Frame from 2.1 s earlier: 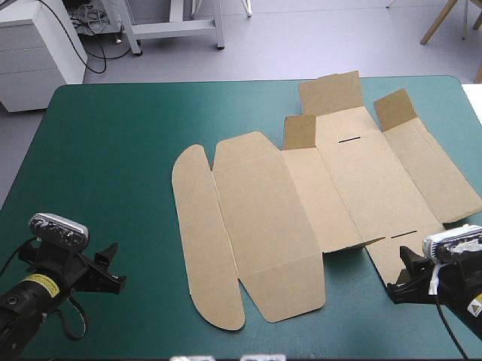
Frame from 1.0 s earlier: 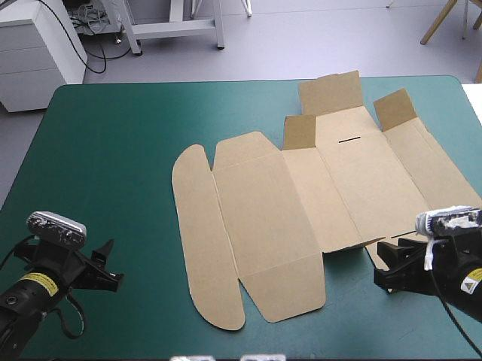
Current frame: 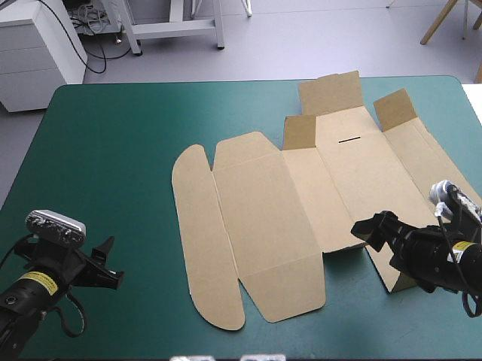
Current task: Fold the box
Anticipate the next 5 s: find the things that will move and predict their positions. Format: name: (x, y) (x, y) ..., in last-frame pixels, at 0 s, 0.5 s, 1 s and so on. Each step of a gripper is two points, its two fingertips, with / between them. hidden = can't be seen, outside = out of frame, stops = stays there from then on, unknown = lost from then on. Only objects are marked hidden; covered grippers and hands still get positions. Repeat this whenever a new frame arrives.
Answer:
brown cardboard box: (321, 204) (321, 204) (321, 204) (321, 204) (321, 203) (317, 202) (305, 205) (285, 211) (272, 207) (263, 204) (251, 212)
left gripper: (63, 229)/(113, 237) (63, 229)/(113, 237) (63, 230)/(113, 238) (63, 232)/(113, 241) (63, 234)/(112, 243) (63, 234)/(111, 242) (62, 234)/(110, 242) (62, 234)/(110, 242) (62, 234)/(110, 243) (60, 237)/(108, 245) (55, 241)/(101, 247)
right gripper: (352, 231)/(371, 230) (347, 220)/(373, 256) (347, 232)/(368, 266) (343, 234)/(361, 266) (342, 238)/(354, 256) (346, 243)/(351, 248) (347, 242)/(351, 246) (347, 233)/(352, 236) (346, 203)/(350, 205) (330, 184)/(335, 185) (303, 173)/(308, 173)

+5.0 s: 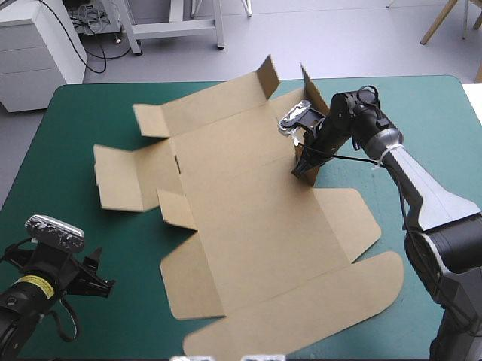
brown cardboard box: (251, 212) (252, 227) (253, 242) (255, 254) stops
left gripper: (55, 241)/(101, 247) (52, 242)/(97, 248) (50, 243)/(94, 249) (46, 245)/(90, 250) (41, 253)/(85, 257) (39, 255)/(84, 258) (90, 232)/(122, 236) (111, 233)/(128, 242) (88, 251)/(95, 268) (100, 275)/(112, 277) (123, 280)/(136, 268)
right gripper: (303, 173)/(307, 173) (287, 176)/(291, 174) (271, 178)/(274, 176) (258, 181)/(260, 177) (255, 182)/(259, 176) (257, 182)/(255, 167) (285, 149)/(282, 132) (307, 130)/(310, 109) (317, 128)/(320, 105) stops

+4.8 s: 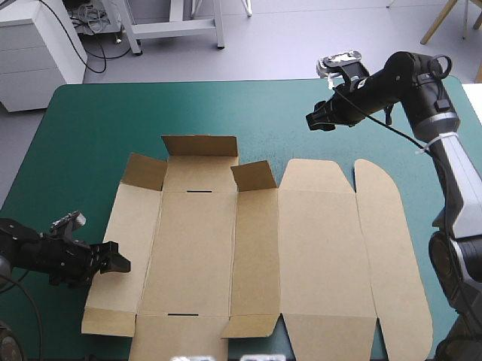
brown cardboard box: (256, 256) (259, 255) (262, 252) (256, 248) (258, 237) (256, 228) (259, 224) (267, 227) (271, 230) (274, 232) (280, 236)
left gripper: (117, 281)/(130, 267) (135, 280)/(147, 269) (135, 260)/(139, 257) (135, 220)/(140, 219) (159, 170)/(162, 173) (185, 129)/(188, 133) (210, 113)/(212, 117) (224, 117)/(225, 122) (231, 128)/(232, 133) (236, 136)/(236, 141) (240, 144)/(241, 149)
right gripper: (315, 129)/(317, 105) (315, 129)/(317, 105) (323, 126)/(327, 103) (348, 123)/(354, 101) (376, 132)/(382, 111) (392, 142)/(399, 121) (413, 149)/(419, 129) (429, 146)/(433, 128) (426, 140)/(431, 123) (421, 132)/(426, 117) (419, 115)/(424, 103)

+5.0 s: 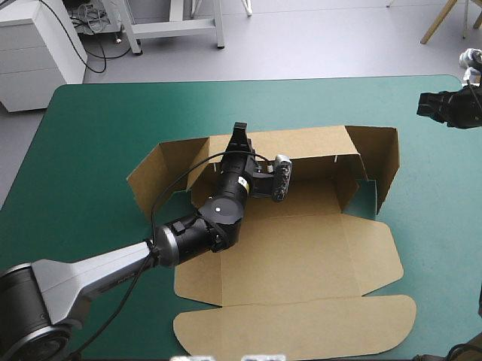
left gripper: (241, 145)/(242, 150) (240, 146)/(241, 150) (241, 146)/(242, 150) (242, 146)/(243, 150) (242, 146)/(243, 150) (243, 146)/(244, 150) (243, 146)/(244, 150) (244, 146)/(245, 150) (245, 146)/(246, 150) (245, 146)/(246, 150) (252, 141)/(247, 158)
right gripper: (419, 113)/(424, 102) (382, 108)/(388, 99) (378, 124)/(385, 121) (379, 139)/(384, 137) (373, 161)/(378, 158) (360, 176)/(365, 173) (347, 190)/(352, 187) (337, 193)/(340, 190) (327, 187)/(332, 184) (334, 178)/(339, 174) (340, 173)/(346, 169)

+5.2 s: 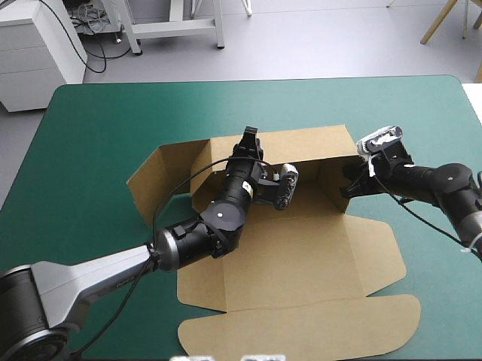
brown cardboard box: (281, 239) (285, 247) (286, 247) (285, 241) (286, 238) (288, 234) (282, 234) (276, 234) stops
left gripper: (255, 139)/(248, 162) (293, 164)/(274, 202) (167, 98)/(199, 125) (68, 117)/(99, 119) (66, 130)/(91, 130) (74, 143)/(92, 143) (75, 146)/(92, 146) stops
right gripper: (343, 171)/(349, 168) (340, 168)/(346, 165) (340, 168)/(346, 165) (345, 162)/(351, 159) (352, 158)/(358, 156) (359, 155)/(365, 153) (340, 151)/(347, 150) (320, 148)/(327, 148) (316, 141)/(331, 138) (315, 129)/(338, 124) (337, 116)/(361, 109)

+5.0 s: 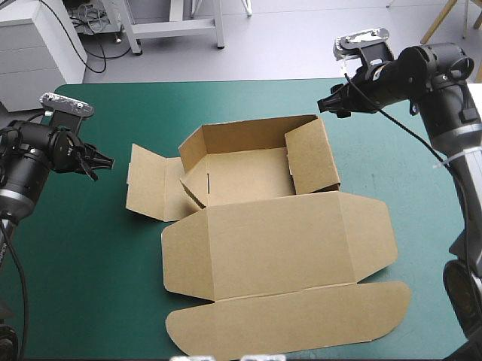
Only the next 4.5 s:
brown cardboard box: (275, 236) (275, 236) (275, 236) (275, 236) (282, 220) (294, 188) (284, 179) (289, 177) (294, 176) (297, 175)
left gripper: (78, 147)/(95, 147) (78, 147)/(95, 147) (78, 147)/(95, 147) (78, 147)/(95, 147) (79, 146)/(96, 147) (90, 148)/(104, 149) (128, 158)/(133, 163) (159, 145)/(163, 149) (191, 131)/(192, 135) (211, 123)/(211, 126)
right gripper: (337, 115)/(361, 108) (329, 137)/(358, 130) (318, 154)/(350, 147) (312, 160)/(335, 154) (329, 147)/(339, 144) (357, 119)/(364, 118) (361, 110)/(368, 108) (359, 109)/(366, 108) stops

